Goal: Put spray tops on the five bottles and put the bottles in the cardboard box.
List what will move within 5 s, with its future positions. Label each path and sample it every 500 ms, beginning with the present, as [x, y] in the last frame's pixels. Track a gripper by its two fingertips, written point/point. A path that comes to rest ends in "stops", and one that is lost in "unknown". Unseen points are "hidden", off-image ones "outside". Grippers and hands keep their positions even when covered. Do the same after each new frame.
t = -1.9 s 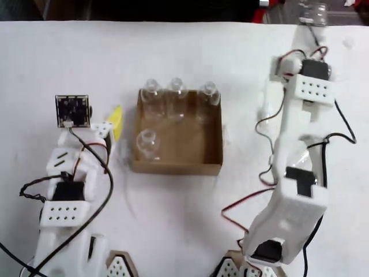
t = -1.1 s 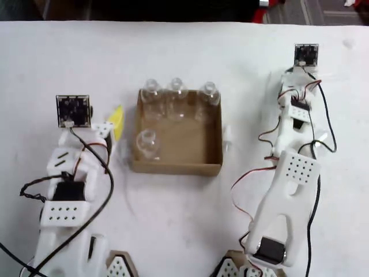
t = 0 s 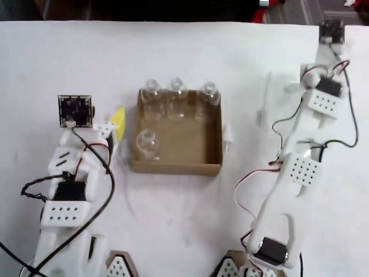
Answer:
clear plastic bottle: [311, 147] [311, 147] [311, 147] hidden hidden hidden [305, 153] [304, 154] [302, 151] [300, 145] hidden
right gripper: [306, 75]/[326, 78] [296, 99]/[316, 98] [272, 110]/[293, 100] [286, 126]/[302, 110] [298, 141]/[307, 121] [306, 152]/[303, 134] [311, 162]/[298, 146] [309, 163]/[297, 148] [307, 158]/[296, 144] [300, 148]/[295, 133] [271, 126]/[284, 112]

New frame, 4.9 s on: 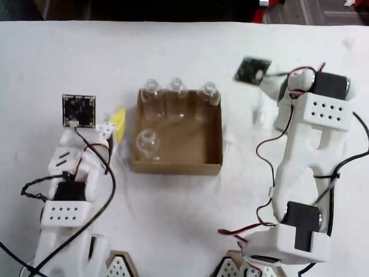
clear plastic bottle: hidden hidden hidden [199, 132] [201, 142] [205, 145] [206, 147] [210, 148] stops
right gripper: [281, 127]/[294, 113] [227, 120]/[245, 110] [209, 118]/[226, 111] [190, 117]/[207, 112] [189, 130]/[204, 125] [192, 132]/[209, 126] [192, 137]/[211, 129] [197, 128]/[221, 120] [249, 119]/[273, 115] [254, 125]/[277, 124] [259, 132]/[282, 132]

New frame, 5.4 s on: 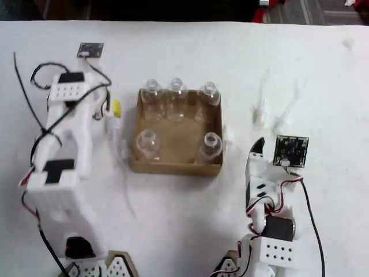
white spray top with tube: [117, 137] [108, 130] [104, 124] [103, 102] [112, 66] [109, 69] [100, 82] [121, 48] [139, 24] [141, 30] [144, 42]
left gripper: [94, 115]/[118, 114] [98, 118]/[112, 118] [98, 113]/[110, 113] [101, 86]/[112, 86] [108, 51]/[121, 50] [100, 43]/[118, 46] [90, 47]/[110, 51] [112, 22]/[131, 26] [132, 2]/[149, 4] [135, 11]/[151, 13] [138, 25]/[153, 28]
right gripper: [263, 137]/[286, 138] [261, 137]/[283, 138] [261, 137]/[283, 138] [261, 137]/[283, 138] [261, 137]/[283, 138] [259, 137]/[281, 138] [258, 137]/[278, 138] [258, 136]/[277, 137] [259, 132]/[277, 132] stops

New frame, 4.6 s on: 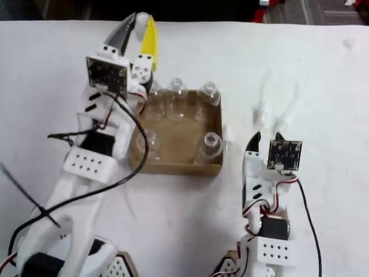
white spray top with tube: [142, 31] [145, 45] [147, 58] [150, 72] [153, 78] [155, 82] [156, 85] stops
left gripper: [135, 13]/[151, 15] [139, 28]/[153, 31] [142, 43]/[156, 47] [146, 59]/[158, 62] [149, 65]/[161, 68] [147, 62]/[166, 66] [112, 60]/[134, 62] [84, 98]/[109, 97] [92, 132]/[117, 131] [98, 139]/[122, 138] [105, 141]/[128, 139]

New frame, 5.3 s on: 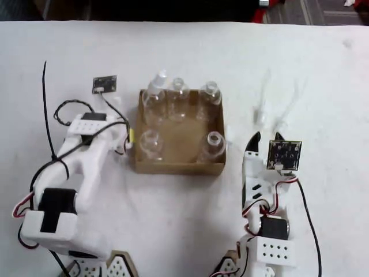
white spray top with tube: [124, 167] [117, 168] [110, 168] [110, 166] hidden [104, 104] [114, 88] [139, 91] [157, 100] [159, 109] [160, 116]
left gripper: [108, 142]/[131, 140] [105, 140]/[129, 138] [103, 140]/[127, 139] [106, 147]/[123, 146] [106, 129]/[119, 128] [98, 105]/[115, 106] [100, 72]/[124, 74] [131, 74]/[151, 79] [155, 83]/[171, 91] [159, 93]/[174, 100] [160, 100]/[175, 106]

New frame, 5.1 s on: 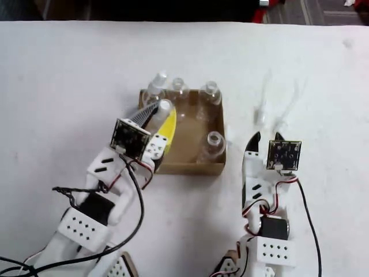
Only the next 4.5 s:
white spray top with tube: [160, 117] [154, 118] [154, 122] [154, 126] [153, 129] stops
left gripper: [160, 102]/[175, 107] [151, 104]/[167, 110] [124, 102]/[144, 104] [96, 99]/[122, 99] [75, 98]/[104, 96] [79, 101]/[107, 99] [88, 110]/[114, 107] [95, 117]/[120, 116] [91, 115]/[115, 113] [86, 112]/[111, 109]
right gripper: [259, 132]/[277, 132] [259, 132]/[277, 132] [259, 132]/[277, 132] [259, 132]/[277, 132] [259, 132]/[277, 132] [259, 132]/[277, 132] [261, 132]/[280, 133] [267, 132]/[286, 133] [283, 126]/[302, 125] [299, 120]/[317, 117]

